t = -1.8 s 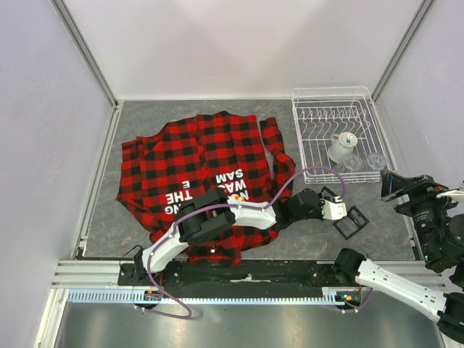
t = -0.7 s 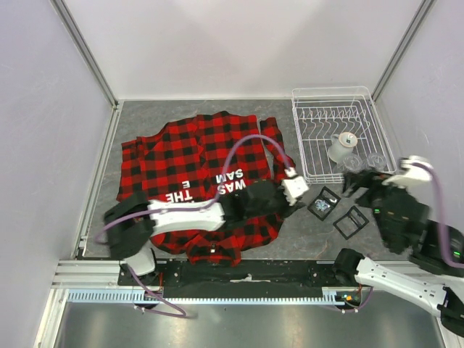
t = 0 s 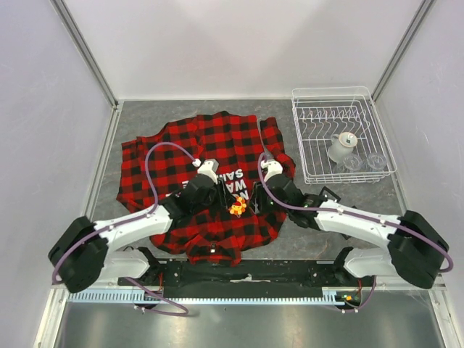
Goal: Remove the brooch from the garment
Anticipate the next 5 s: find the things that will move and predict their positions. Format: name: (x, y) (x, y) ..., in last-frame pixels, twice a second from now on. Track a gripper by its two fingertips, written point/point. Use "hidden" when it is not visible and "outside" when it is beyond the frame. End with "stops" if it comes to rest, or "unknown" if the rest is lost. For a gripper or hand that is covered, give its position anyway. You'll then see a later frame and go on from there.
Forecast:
robot's left gripper: (229, 199)/(235, 199) (231, 204)/(235, 204) (232, 203)/(235, 203) (229, 206)/(233, 206) (217, 203)/(225, 201) (211, 205)/(218, 203) (212, 207)/(216, 206) (217, 207)/(220, 206) (221, 210)/(224, 209) (220, 208)/(227, 207) (217, 203)/(224, 202)
robot's right gripper: (249, 203)/(255, 202) (240, 207)/(246, 206) (237, 206)/(249, 204) (235, 207)/(241, 205) (226, 214)/(232, 211) (217, 212)/(225, 207) (219, 210)/(229, 206) (222, 209)/(233, 204) (219, 200)/(228, 196) (221, 197)/(230, 193) (222, 195)/(232, 191)

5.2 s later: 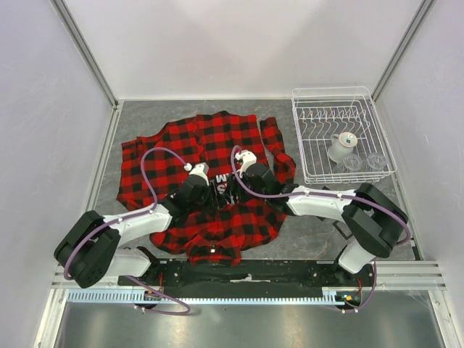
robot's left gripper: (219, 202)/(225, 201) (213, 204)/(219, 203) (210, 205)/(216, 203) (208, 207)/(214, 206) (206, 208)/(211, 207) (205, 208)/(210, 207) (203, 207)/(208, 206) (202, 209)/(208, 207) (212, 209)/(218, 207) (213, 205)/(219, 203) (221, 201)/(227, 200)
robot's right gripper: (223, 195)/(235, 190) (216, 191)/(227, 186) (227, 209)/(238, 203) (227, 208)/(238, 202) (232, 204)/(239, 201) (235, 201)/(235, 201) (230, 200)/(230, 200) (235, 201)/(235, 201) (238, 197)/(238, 197) (231, 197)/(231, 197) (243, 198)/(243, 198)

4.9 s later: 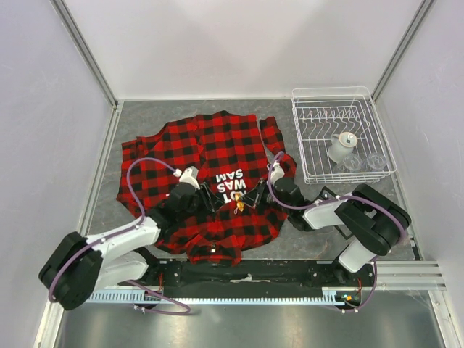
robot's left gripper: (217, 204)/(223, 202) (231, 199)/(234, 198) (236, 200)/(238, 199) (236, 200)/(239, 199) (235, 200)/(237, 199) (236, 201)/(238, 201) (228, 197)/(230, 196) (222, 199)/(225, 198) (220, 198)/(224, 198) (217, 201)/(221, 201) (225, 203)/(228, 202)
robot's right gripper: (240, 199)/(240, 199) (246, 199)/(246, 199) (247, 198)/(247, 198) (247, 201)/(251, 201) (241, 203)/(251, 203) (239, 204)/(251, 203) (234, 203)/(246, 202) (237, 198)/(244, 198) (239, 200)/(241, 200) (236, 200)/(238, 200) (238, 203)/(245, 202)

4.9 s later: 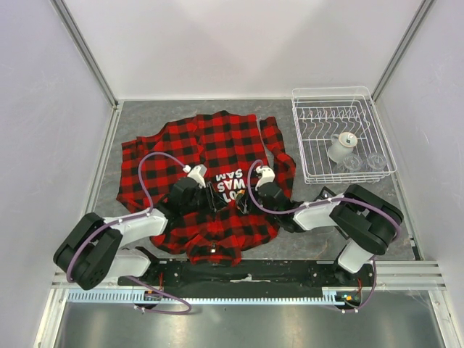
robot's left gripper: (224, 204)/(227, 204) (227, 201)/(230, 201) (227, 200)/(230, 200) (229, 193)/(234, 194) (231, 199)/(235, 199) (230, 198)/(235, 199) (231, 199)/(235, 200) (232, 198)/(236, 199) (229, 196)/(233, 196) (229, 194)/(233, 194) (225, 201)/(229, 201)
robot's right gripper: (237, 202)/(244, 201) (238, 201)/(244, 200) (240, 201)/(242, 201) (238, 201)/(240, 201) (239, 202)/(241, 201) (238, 202)/(240, 201) (238, 202)/(240, 201) (237, 201)/(239, 200) (234, 198)/(236, 197) (234, 197)/(236, 196) (228, 201)/(230, 201)

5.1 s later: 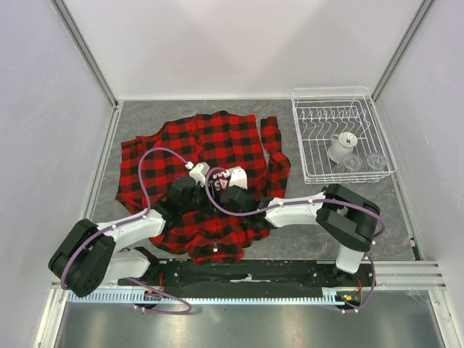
orange and yellow flower brooch: hidden hidden hidden hidden (233, 237) (233, 238) (231, 237) (231, 233) (230, 227) (231, 225) (233, 217)
robot's left gripper: (224, 202)/(228, 202) (213, 211)/(217, 211) (209, 210)/(214, 209) (205, 202)/(213, 201) (219, 214)/(223, 217) (224, 230)/(226, 234) (227, 232)/(227, 235) (227, 229)/(227, 229) (226, 223)/(226, 223) (225, 221)/(225, 223) (220, 225)/(223, 230)
robot's right gripper: (232, 202)/(234, 201) (249, 198)/(252, 198) (257, 199)/(260, 198) (261, 195)/(263, 194) (235, 237)/(236, 235) (235, 241)/(235, 239) (233, 239)/(233, 237) (232, 234)/(232, 232) (230, 228)/(231, 226) (231, 226)/(231, 226) (234, 219)/(234, 219)

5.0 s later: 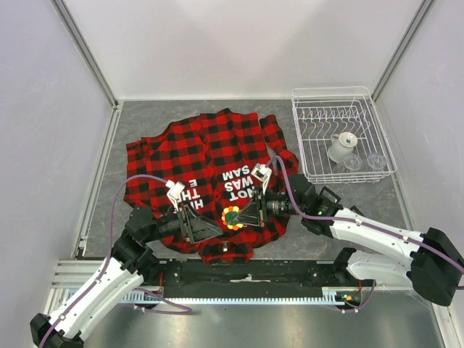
orange and yellow flower brooch: (233, 217) (231, 217) (231, 217) (231, 220) (231, 223) stops
robot's left gripper: (219, 225)/(222, 229) (227, 228)/(229, 231) (228, 230)/(227, 234) (233, 221)/(232, 224) (226, 219)/(225, 227) (220, 218)/(225, 226) (225, 222)/(228, 229) (228, 222)/(229, 227) (229, 223)/(230, 225) (231, 226)/(231, 227) (227, 221)/(229, 229)
robot's right gripper: (234, 219)/(234, 219) (233, 218)/(233, 218) (232, 217)/(232, 217) (232, 219)/(232, 219) (233, 224)/(233, 224) (233, 230)/(233, 230) (232, 228)/(232, 228) (231, 227)/(231, 227) (231, 228)/(231, 228) (233, 230)/(233, 230) (231, 226)/(231, 226)

